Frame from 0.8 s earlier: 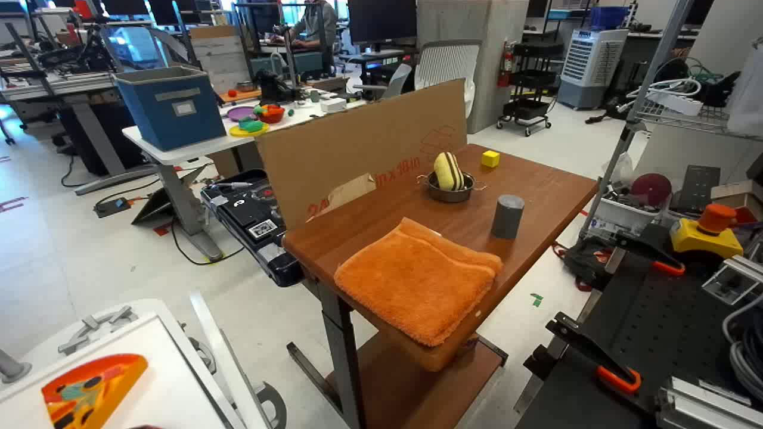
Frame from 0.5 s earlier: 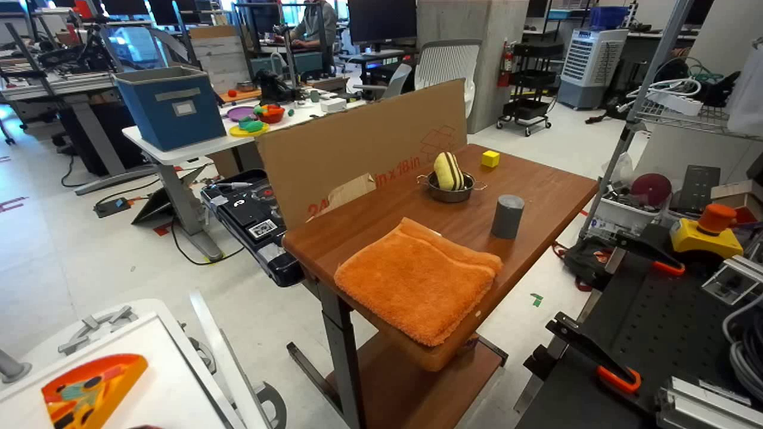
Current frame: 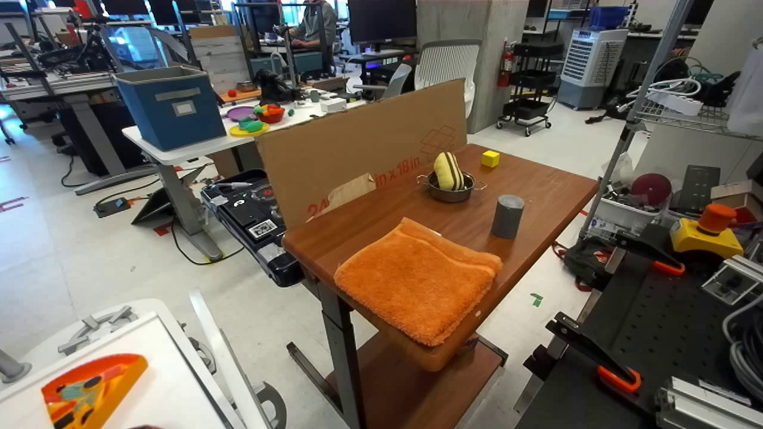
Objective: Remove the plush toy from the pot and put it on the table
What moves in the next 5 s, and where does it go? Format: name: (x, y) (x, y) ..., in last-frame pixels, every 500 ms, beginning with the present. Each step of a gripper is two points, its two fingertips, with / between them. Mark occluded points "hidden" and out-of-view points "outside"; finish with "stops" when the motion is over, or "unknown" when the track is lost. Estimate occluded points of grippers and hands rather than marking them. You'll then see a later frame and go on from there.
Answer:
yellow striped plush toy: (448, 173) (448, 173) (448, 173) (448, 173) (448, 173) (448, 173) (450, 173) (454, 169) (491, 139) (532, 133) (532, 165)
gripper: outside outside (487, 45)/(434, 54) (473, 96)/(428, 107) (473, 128)/(432, 143) (470, 143)/(432, 160) (464, 159)/(438, 171) (454, 165)/(446, 168) (485, 134)/(480, 137) (530, 130)/(524, 134) (527, 163)/(523, 166)

